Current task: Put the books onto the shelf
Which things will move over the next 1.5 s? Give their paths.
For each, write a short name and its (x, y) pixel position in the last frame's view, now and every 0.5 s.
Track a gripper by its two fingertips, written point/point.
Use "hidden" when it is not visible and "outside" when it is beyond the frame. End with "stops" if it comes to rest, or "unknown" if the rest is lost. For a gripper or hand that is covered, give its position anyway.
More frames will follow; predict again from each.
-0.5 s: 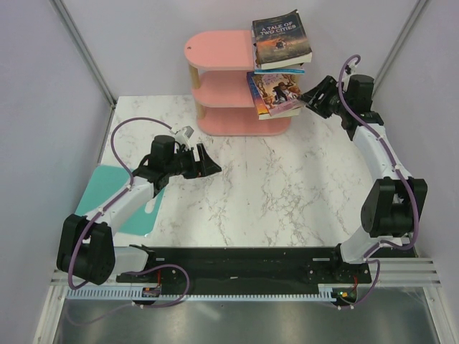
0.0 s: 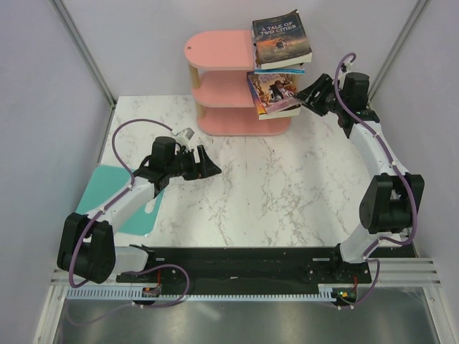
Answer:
robot's left gripper: (206, 173)/(220, 170) (207, 174)/(220, 171) (207, 175)/(221, 172) (199, 159)/(217, 158)
robot's right gripper: (295, 96)/(303, 103) (290, 96)/(298, 102) (292, 102)/(304, 109) (307, 134)/(329, 140)

